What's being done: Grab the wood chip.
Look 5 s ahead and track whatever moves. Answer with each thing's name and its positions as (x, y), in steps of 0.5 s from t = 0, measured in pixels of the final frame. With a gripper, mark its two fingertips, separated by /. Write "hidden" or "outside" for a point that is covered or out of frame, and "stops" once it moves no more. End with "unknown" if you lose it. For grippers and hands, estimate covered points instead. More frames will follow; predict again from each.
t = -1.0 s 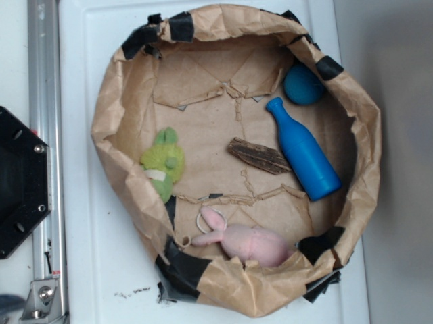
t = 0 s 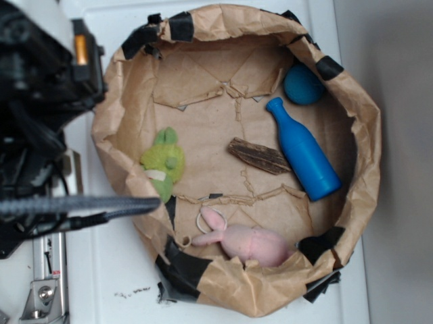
blue plastic bottle: (305, 153) (305, 153) (305, 153) (305, 153) (305, 153) (305, 153) (305, 153) (304, 152) (304, 152) (309, 157) (314, 164)
black robot gripper: (68, 172)/(78, 111) (165, 179)/(175, 117) (216, 197)/(227, 135) (224, 169)/(239, 114) (234, 158)/(252, 109) (248, 173)/(265, 128) (251, 174)/(267, 133) (251, 170)/(266, 133) (248, 150)/(262, 122) (259, 156)/(272, 129) (270, 166)/(283, 139)

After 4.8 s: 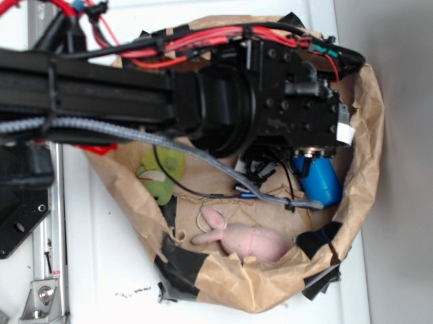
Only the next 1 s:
black robot gripper: (267, 164)/(280, 137) (271, 170)/(283, 142) (261, 174)/(273, 146)

